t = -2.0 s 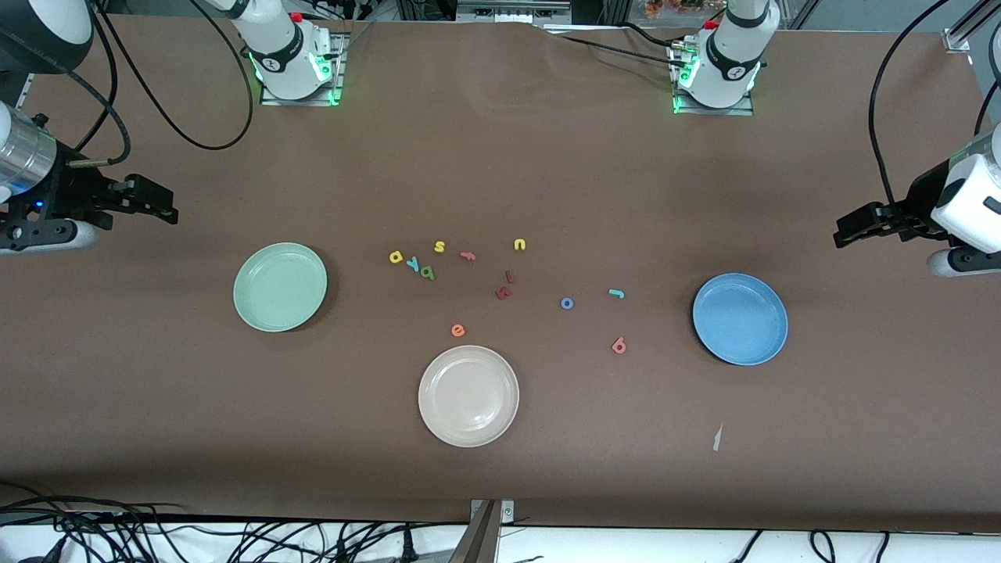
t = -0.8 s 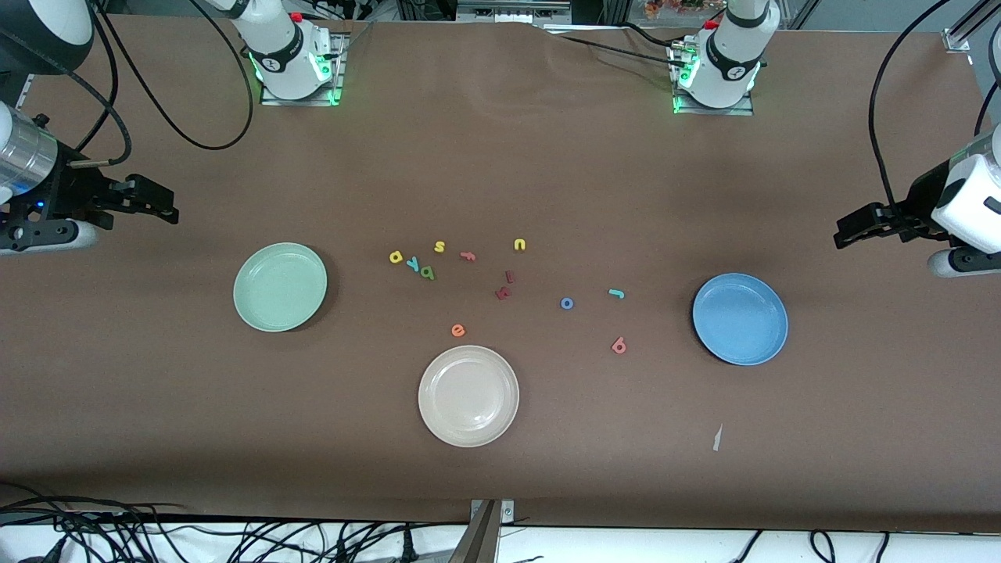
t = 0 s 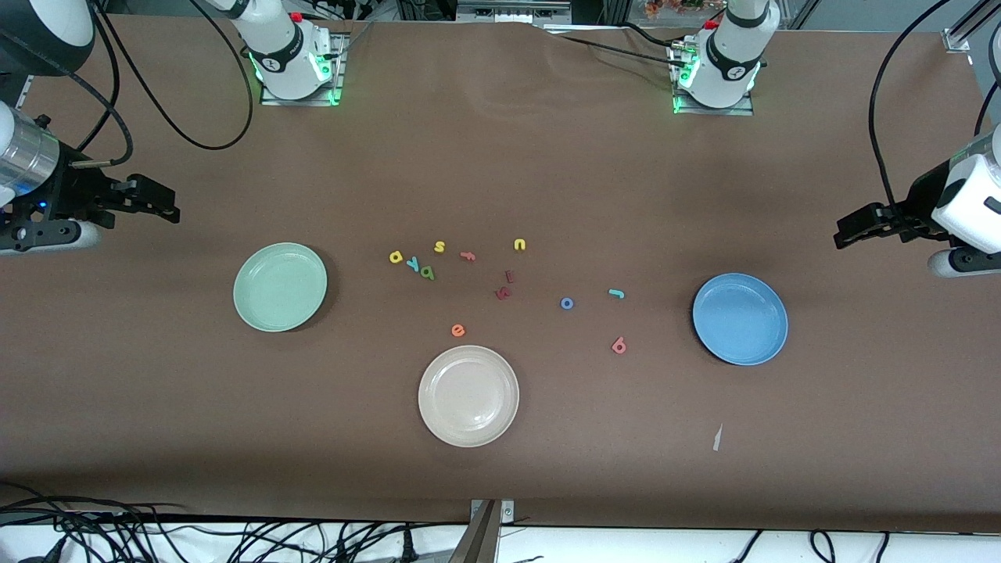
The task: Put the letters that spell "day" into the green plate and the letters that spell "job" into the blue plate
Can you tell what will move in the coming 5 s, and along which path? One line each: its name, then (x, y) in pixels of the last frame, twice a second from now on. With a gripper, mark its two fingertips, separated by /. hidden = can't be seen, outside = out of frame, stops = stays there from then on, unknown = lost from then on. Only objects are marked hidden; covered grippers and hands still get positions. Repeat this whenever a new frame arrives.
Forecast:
robot's left gripper: (838, 241)/(898, 235) (838, 241)/(898, 235) (836, 244)/(895, 238) (788, 259)/(843, 256) (673, 298)/(718, 283) (620, 334)/(653, 309) (609, 328)/(636, 304) (614, 314)/(638, 290) (607, 309)/(625, 286) (610, 305)/(619, 291) (610, 299)/(613, 295)
robot's right gripper: (117, 222)/(176, 217) (117, 222)/(176, 217) (117, 222)/(176, 217) (131, 222)/(189, 215) (194, 231)/(251, 226) (269, 245)/(323, 242) (332, 254)/(380, 250) (353, 250)/(395, 237) (369, 246)/(406, 230) (374, 254)/(409, 238) (381, 257)/(408, 243)

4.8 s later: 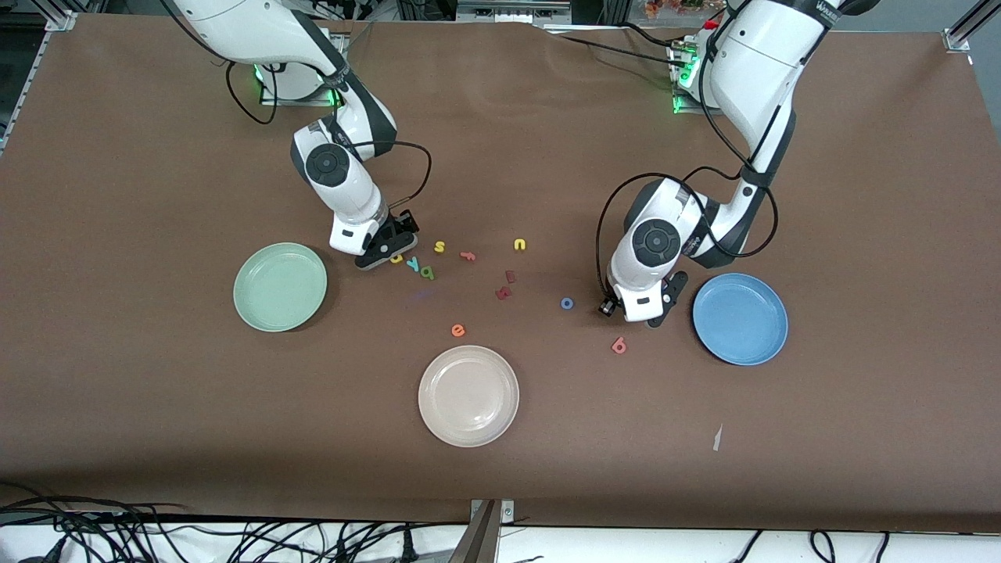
yellow letter d: (396, 257) (396, 257) (396, 257) hidden hidden hidden (274, 288) stops
robot's left gripper: (609, 300)/(614, 293) (610, 299)/(613, 295) (644, 297)/(648, 294) (754, 308)/(759, 307) (734, 319)/(761, 316) (656, 338)/(698, 328) (603, 356)/(641, 340) (601, 355)/(631, 343) (609, 352)/(622, 346) (617, 358)/(628, 353) (687, 352)/(700, 350)
robot's right gripper: (379, 257)/(409, 242) (385, 257)/(406, 247) (388, 260)/(407, 250) (391, 261)/(405, 253) (387, 264)/(398, 259) (294, 272)/(305, 265) (272, 273)/(301, 258) (341, 259)/(371, 251) (379, 265)/(408, 256) (400, 263)/(427, 254) (398, 265)/(424, 254)

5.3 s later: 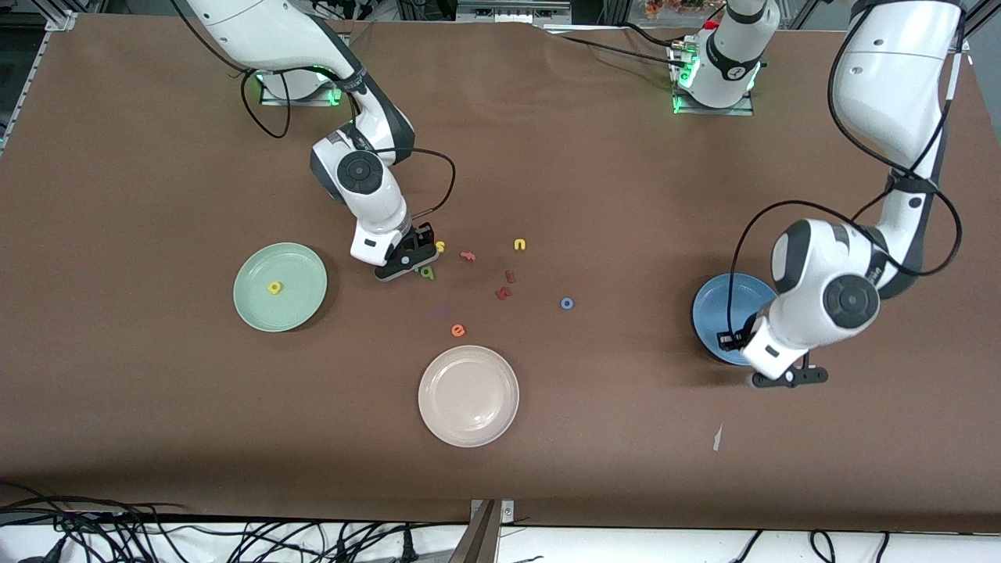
blue letter o: (566, 303) (566, 303) (566, 303) hidden hidden hidden hidden hidden hidden hidden (746, 319)
robot's left gripper: (727, 346)/(740, 344) (707, 319)/(737, 318) (613, 308)/(656, 302) (560, 302)/(600, 297) (555, 302)/(590, 296) (558, 304)/(578, 299) (559, 304)/(571, 302) (602, 317)/(614, 314) (721, 316)/(734, 317) (746, 309)/(768, 314) (769, 317)/(815, 324)
robot's right gripper: (397, 267)/(421, 256) (399, 268)/(422, 258) (402, 268)/(421, 260) (404, 269)/(415, 263) (401, 271)/(411, 266) (326, 278)/(337, 272) (265, 276)/(287, 265) (316, 269)/(343, 260) (376, 269)/(404, 265) (405, 269)/(431, 263) (413, 270)/(438, 264)

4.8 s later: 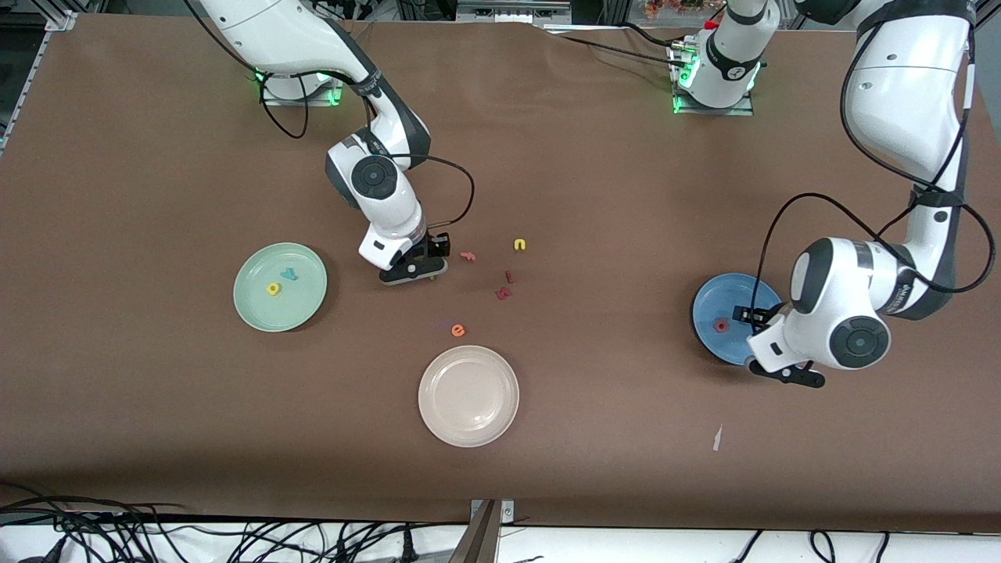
robot's left gripper: (745, 314)/(784, 322) (795, 316)/(843, 321) (845, 307)/(899, 308) (857, 239)/(921, 244) (857, 221)/(920, 226) stops
robot's right gripper: (412, 269)/(438, 263) (415, 272)/(438, 265) (419, 273)/(433, 269) (416, 277)/(427, 274) (355, 286)/(367, 282) (289, 278)/(302, 272) (274, 277)/(315, 260) (247, 265)/(294, 254) (175, 218)/(233, 210) (133, 204)/(194, 199) (133, 201)/(194, 196)

